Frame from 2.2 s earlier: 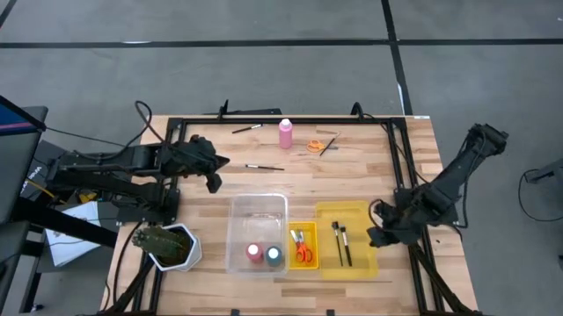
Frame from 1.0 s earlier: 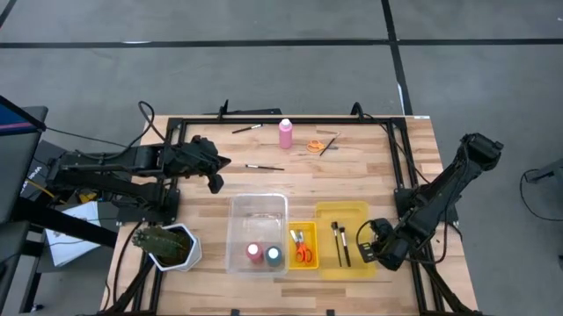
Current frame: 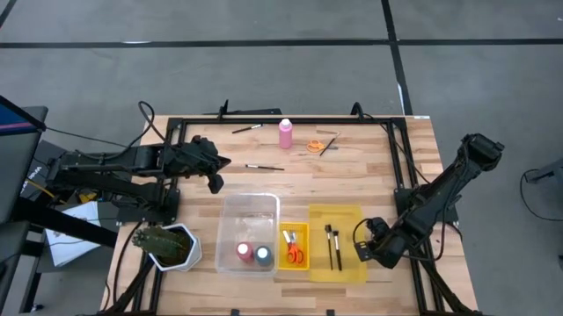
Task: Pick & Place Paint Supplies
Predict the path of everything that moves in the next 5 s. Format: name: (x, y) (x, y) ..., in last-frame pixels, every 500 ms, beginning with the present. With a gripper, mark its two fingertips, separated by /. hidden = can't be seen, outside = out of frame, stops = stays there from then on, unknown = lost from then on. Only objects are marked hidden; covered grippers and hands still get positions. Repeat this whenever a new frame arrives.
robot's left gripper: (231, 161)/(231, 161) (231, 161)/(231, 161) (231, 161)/(231, 161) (231, 161)/(231, 161) (237, 152)/(237, 152) (249, 146)/(249, 146) (277, 135)/(277, 135) (285, 100)/(289, 107) (296, 93)/(303, 107) (288, 115)/(293, 128) (283, 114)/(289, 127)
robot's right gripper: (369, 255)/(369, 255) (364, 248)/(364, 248) (365, 244)/(365, 244) (364, 218)/(364, 218) (353, 179)/(353, 179) (336, 159)/(336, 159) (334, 144)/(334, 144) stops

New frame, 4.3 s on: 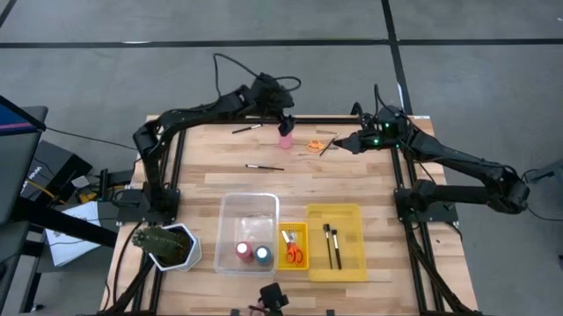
pink paint bottle: (285, 134) (285, 134) (285, 134) (285, 134) (286, 130) (280, 132) (271, 160) (263, 198) (254, 213) (255, 215) (255, 226)
robot's left gripper: (293, 108)/(299, 121) (284, 114)/(290, 126) (285, 117)/(291, 129) (284, 121)/(289, 129) (286, 122)/(288, 126) (277, 118)/(279, 123) (265, 142)/(268, 148) (262, 181)/(264, 187) (247, 199)/(249, 206) (251, 204)/(254, 210) (253, 213)/(257, 219)

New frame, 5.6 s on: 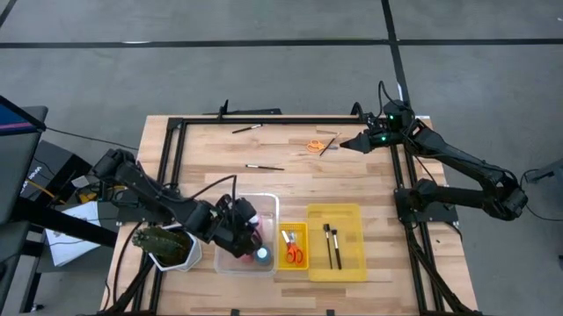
robot's left gripper: (254, 217)/(257, 223) (251, 225)/(255, 230) (250, 225)/(256, 236) (247, 222)/(254, 234) (250, 218)/(256, 229) (249, 175)/(254, 184) (239, 117)/(246, 125) (233, 114)/(239, 122) (239, 141)/(241, 151) (243, 138)/(244, 148) (242, 124)/(245, 132)
robot's right gripper: (339, 145)/(339, 145) (339, 145)/(339, 145) (339, 144)/(339, 144) (339, 144)/(339, 144) (339, 144)/(339, 144) (339, 144)/(339, 144) (338, 140)/(338, 140) (337, 130)/(337, 129) (337, 116)/(337, 117) (337, 110)/(336, 110) (337, 109)/(337, 109)

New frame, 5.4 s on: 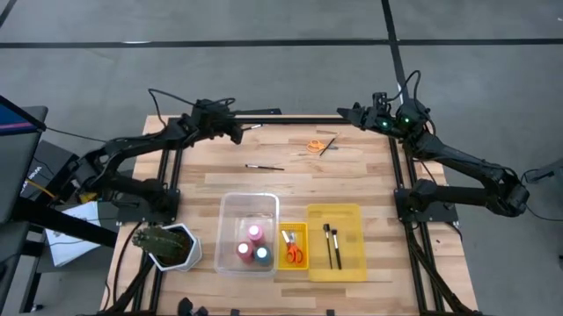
robot's left gripper: (237, 120)/(243, 124) (239, 131)/(246, 130) (238, 132)/(245, 129) (240, 127)/(247, 124) (244, 123)/(250, 121) (241, 127)/(246, 126) (239, 134)/(241, 134) (241, 148)/(243, 149) (240, 135)/(243, 136) (246, 128)/(252, 129) (247, 132)/(251, 133)
robot's right gripper: (337, 109)/(337, 109) (337, 109)/(337, 109) (337, 110)/(336, 111) (335, 114)/(334, 114) (334, 116)/(333, 116) (333, 117)/(333, 117) (333, 117)/(333, 117) (331, 120)/(331, 120) stops

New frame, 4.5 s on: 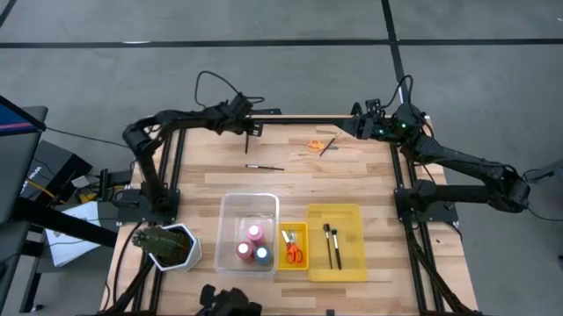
thin black paintbrush: (247, 139) (247, 139) (245, 138) (249, 135) (262, 131) (280, 131) (292, 133) stops
robot's left gripper: (246, 128)/(252, 129) (247, 132)/(251, 133) (249, 135)/(249, 135) (251, 130)/(251, 130) (268, 120)/(268, 120) (289, 126)/(289, 126) (296, 123)/(296, 124) stops
robot's right gripper: (331, 120)/(331, 120) (330, 122)/(330, 122) (330, 122)/(330, 122) (330, 123)/(330, 122) (330, 123)/(330, 122) (332, 120)/(331, 119) (326, 120)/(323, 114) (302, 116)/(299, 108) (294, 119)/(290, 111) stops

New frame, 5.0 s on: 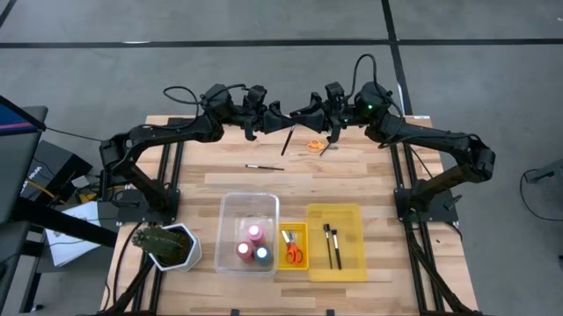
thin black paintbrush: (290, 133) (290, 133) (290, 134) (291, 140) (298, 157) (311, 189) (325, 221) (337, 246) (344, 244) stops
robot's left gripper: (295, 123)/(295, 124) (295, 123)/(295, 124) (295, 123)/(294, 124) (290, 115)/(286, 119) (268, 94)/(265, 101) (253, 87)/(250, 94) (253, 92)/(251, 100) (253, 89)/(251, 98) stops
robot's right gripper: (292, 117)/(291, 114) (292, 116)/(292, 115) (292, 116)/(292, 115) (292, 116)/(292, 116) (291, 134)/(291, 134) (306, 175)/(306, 175) (321, 206)/(321, 206) (334, 229)/(334, 229) (343, 226)/(343, 227) (342, 217)/(343, 217) (345, 226)/(345, 226)

